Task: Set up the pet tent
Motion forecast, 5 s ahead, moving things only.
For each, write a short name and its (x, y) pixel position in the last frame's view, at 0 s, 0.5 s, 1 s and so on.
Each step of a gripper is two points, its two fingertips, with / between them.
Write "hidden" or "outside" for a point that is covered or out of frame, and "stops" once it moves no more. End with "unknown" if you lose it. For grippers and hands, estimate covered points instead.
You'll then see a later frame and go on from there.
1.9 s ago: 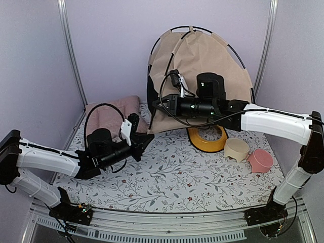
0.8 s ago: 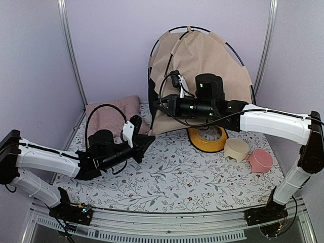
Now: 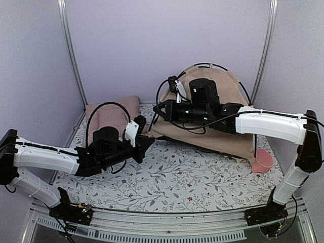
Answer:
beige pet tent with black poles: (204, 114) (199, 111) (197, 114) (196, 116) (193, 122) (192, 125) stops
robot's left gripper: (154, 139)/(154, 139) (150, 145)/(151, 145) (148, 148)/(148, 148) (147, 149)/(148, 151) (141, 136)/(145, 138) (142, 149)/(145, 151) (142, 149)/(146, 151) (141, 136)/(146, 138) (145, 113)/(152, 116) (160, 111)/(166, 114) (165, 118)/(169, 120)
robot's right gripper: (155, 109)/(155, 109) (157, 117)/(157, 117) (154, 122)/(155, 122) (152, 127)/(153, 127) (152, 145)/(153, 145) (153, 153)/(154, 153) (150, 155)/(151, 154) (144, 152)/(157, 147) (155, 119)/(173, 115) (192, 88)/(208, 90) (208, 90)/(220, 91)

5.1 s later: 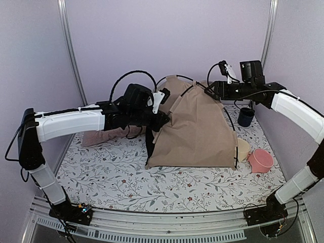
beige pet tent with black poles: (191, 126) (188, 128) (178, 132) (168, 104) (165, 113) (162, 124) (159, 133) (155, 132) (162, 114) (164, 98) (160, 102)
robot's left gripper: (166, 119)/(169, 120) (166, 116)/(166, 116) (145, 108)/(145, 108) (133, 77)/(133, 77) (127, 73)/(127, 74) (124, 84)/(124, 85) (123, 87)/(123, 88) (123, 83)/(123, 84) (115, 62)/(125, 70) (108, 61)/(121, 67) (126, 115)/(136, 119)
robot's right gripper: (205, 91)/(214, 92) (207, 92)/(208, 92) (205, 91)/(206, 91) (215, 62)/(225, 63) (223, 58)/(238, 52) (216, 84)/(228, 70) (215, 98)/(219, 86) (217, 97)/(218, 95) (215, 99)/(215, 99) (196, 92)/(197, 92) (161, 103)/(172, 102)

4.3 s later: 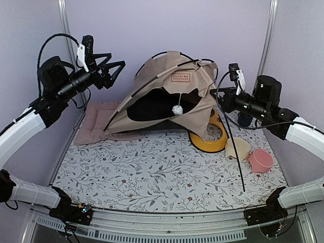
beige pet tent with black poles: (165, 96) (161, 101) (157, 105) (154, 108) (154, 108) (154, 108) (154, 107) (153, 103) (153, 102) (152, 101) (149, 101)
robot's left gripper: (111, 56)/(124, 63) (119, 98)/(130, 103) (132, 134)/(142, 137) (138, 139)/(148, 142) (143, 141)/(152, 144) (145, 141)/(154, 145) (154, 148)/(161, 152) (156, 142)/(164, 148) (160, 134)/(168, 137) (163, 132)/(167, 133) (161, 135)/(161, 135)
robot's right gripper: (210, 92)/(211, 92) (171, 105)/(173, 105) (161, 111)/(178, 109) (185, 150)/(196, 146) (197, 184)/(203, 182) (197, 191)/(201, 190) (192, 185)/(192, 184) (180, 174)/(181, 174) (177, 172)/(177, 172) (176, 171)/(176, 171) (170, 167)/(170, 167)

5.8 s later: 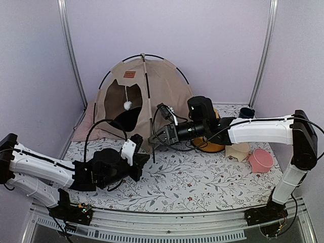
robot's left gripper: (149, 157)/(149, 157) (146, 157)/(146, 157) (145, 157)/(145, 157) (146, 159)/(146, 159) (146, 158)/(146, 158) (146, 159)/(146, 159) (147, 160)/(147, 160) (146, 160)/(146, 160) (146, 161)/(146, 161) stops
robot's right gripper: (150, 140)/(150, 140) (147, 132)/(147, 133) (146, 128)/(147, 129) (146, 129)/(146, 129) (146, 128)/(147, 128) (146, 128)/(146, 128) (146, 129)/(147, 129) (146, 129)/(147, 129) (147, 130)/(147, 130) stops

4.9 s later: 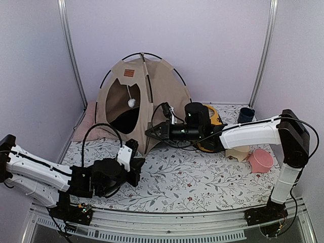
beige pet tent with black poles: (143, 103) (143, 103) (143, 103) (143, 103) (145, 102) (144, 101) (144, 98) stops
robot's left gripper: (145, 162)/(145, 162) (145, 163)/(145, 163) (144, 160)/(144, 160) (144, 158)/(145, 159) (135, 145)/(140, 146) (136, 156)/(140, 158) (137, 154)/(143, 159) (140, 150)/(143, 153) (143, 150)/(143, 150) stops
robot's right gripper: (148, 131)/(149, 132) (147, 131)/(148, 132) (144, 130)/(145, 130) (143, 132)/(143, 132) (145, 133)/(146, 133) (147, 134)/(147, 134) (142, 125)/(142, 125) stops

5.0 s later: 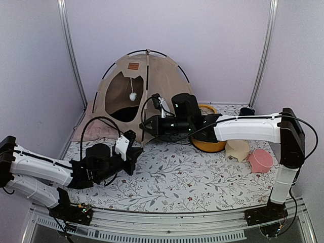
beige pet tent with black poles: (144, 97) (144, 99) (147, 106) (147, 106) (147, 106) (147, 106) (147, 106) (147, 106) (154, 100) (169, 99) (171, 117)
robot's left gripper: (143, 150)/(143, 150) (143, 151)/(144, 151) (131, 135)/(141, 140) (115, 111)/(129, 113) (86, 95)/(101, 91) (92, 84)/(105, 83) (105, 69)/(114, 72) (117, 72)/(120, 74) (124, 69)/(124, 70) (142, 73)/(143, 73) (140, 84)/(152, 87)
robot's right gripper: (142, 126)/(142, 126) (142, 128)/(143, 128) (148, 140)/(153, 139) (156, 128)/(169, 128) (164, 118)/(179, 119) (174, 105)/(189, 105) (176, 106)/(191, 105) (176, 107)/(191, 106) (179, 106)/(194, 105) (186, 101)/(204, 101) (192, 99)/(211, 99)

